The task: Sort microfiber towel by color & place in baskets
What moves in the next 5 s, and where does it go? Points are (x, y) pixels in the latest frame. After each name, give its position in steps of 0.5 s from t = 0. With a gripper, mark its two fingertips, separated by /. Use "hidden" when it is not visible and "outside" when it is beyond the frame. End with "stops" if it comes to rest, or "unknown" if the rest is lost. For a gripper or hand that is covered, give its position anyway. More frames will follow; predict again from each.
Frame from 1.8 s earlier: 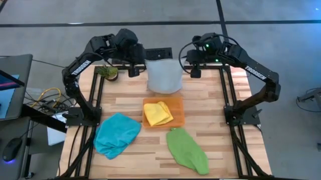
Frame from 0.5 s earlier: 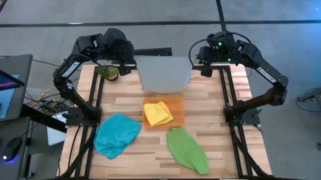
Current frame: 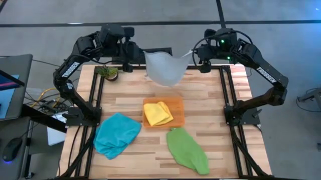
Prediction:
grey microfiber towel: (166, 68) (167, 67) (168, 72) (170, 78) (170, 78) (166, 66) (167, 73) (168, 80) (169, 87) (171, 89) (173, 87)
robot's left gripper: (144, 50)/(144, 50) (144, 49)/(144, 49) (136, 58)/(136, 58) (149, 65)/(149, 65) (146, 59)/(146, 59) (139, 42)/(139, 42) (137, 53)/(137, 53) (138, 72)/(138, 72) (138, 83)/(138, 83) (142, 84)/(142, 84) (143, 83)/(143, 83)
robot's right gripper: (192, 51)/(192, 51) (191, 50)/(191, 49) (196, 54)/(196, 54) (189, 61)/(189, 61) (191, 62)/(191, 62) (192, 48)/(192, 48) (193, 56)/(194, 56) (194, 73)/(194, 72) (197, 78)/(197, 78) (195, 82)/(196, 82) (197, 77)/(198, 77)

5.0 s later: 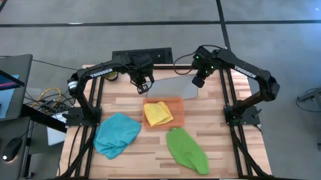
robot's left gripper: (143, 83)/(143, 83) (142, 86)/(142, 86) (144, 86)/(144, 86) (143, 85)/(143, 85) (142, 86)/(142, 86) (144, 84)/(144, 84) (142, 92)/(142, 92) (143, 97)/(143, 97) (141, 97)/(141, 97) (142, 88)/(142, 88) (142, 88)/(142, 88)
robot's right gripper: (197, 77)/(198, 77) (197, 79)/(197, 79) (196, 81)/(196, 81) (194, 80)/(194, 80) (193, 81)/(193, 81) (195, 82)/(195, 82) (198, 87)/(198, 87) (196, 90)/(196, 90) (197, 91)/(197, 91) (195, 86)/(195, 85) (193, 85)/(193, 85)

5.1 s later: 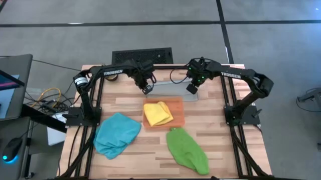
grey microfiber towel: (173, 91) (173, 90) (173, 90) (173, 89) (173, 89) (173, 89) (172, 89) (171, 88) (169, 88) (166, 89) (163, 89)
robot's left gripper: (144, 88)/(144, 88) (144, 83)/(144, 84) stops
robot's right gripper: (193, 84)/(194, 84) (193, 82)/(193, 81) (192, 83)/(194, 80) (195, 98)/(195, 93) (196, 100)/(195, 95) (196, 102)/(195, 98) (197, 101)/(196, 97) (196, 95)/(196, 94) (189, 82)/(189, 82) (177, 80)/(177, 80) (168, 81)/(168, 81)

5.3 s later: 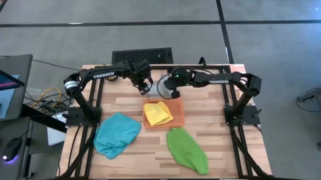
robot's right gripper: (163, 83)/(163, 83) (158, 84)/(158, 83) (155, 85)/(155, 84) (154, 89)/(153, 84) (158, 80)/(159, 73) (167, 77)/(171, 77) (168, 84)/(172, 84) (166, 84)/(171, 84) (165, 86)/(170, 85) (167, 85)/(168, 85) (164, 78)/(164, 78)

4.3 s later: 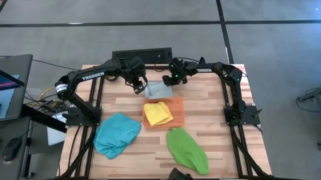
grey microfiber towel: (159, 89) (160, 85) (161, 81) (163, 74) (161, 75) (155, 86) (147, 100) (146, 110) (152, 113) (156, 111) (159, 111)
robot's left gripper: (139, 81)/(141, 86) (139, 81)/(141, 86) (139, 81)/(141, 86) (138, 81)/(140, 85) (133, 78)/(135, 82) (129, 79)/(131, 84) (130, 89)/(130, 95) (130, 94)/(130, 100) stops
robot's right gripper: (167, 86)/(169, 85) (166, 82)/(166, 82) (163, 73)/(164, 73) (164, 66)/(164, 66) (163, 66)/(163, 66) (151, 88)/(151, 88) (146, 99)/(146, 99) (143, 102)/(143, 102) (154, 108)/(154, 107) (168, 107)/(168, 107) (169, 106)/(170, 106)

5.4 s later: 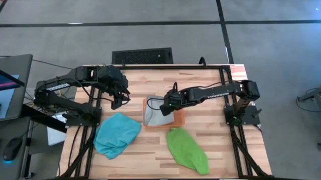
green microfiber towel: (187, 151) (187, 151) (187, 151) (187, 151) (187, 151) (187, 151) (187, 151) (187, 151) (187, 153) (187, 151) (188, 140)
robot's left gripper: (130, 94)/(130, 100) (127, 94)/(127, 100) (123, 96)/(124, 101) (125, 100)/(125, 106) (126, 106)/(126, 112) stops
robot's right gripper: (167, 107)/(171, 105) (168, 102)/(174, 99) (175, 123)/(177, 116) (191, 160)/(192, 152) (190, 169)/(193, 162) (192, 165)/(196, 158) (192, 164)/(196, 157) (190, 164)/(194, 157) (190, 164)/(191, 163) (196, 157)/(196, 157) (192, 132)/(192, 132)

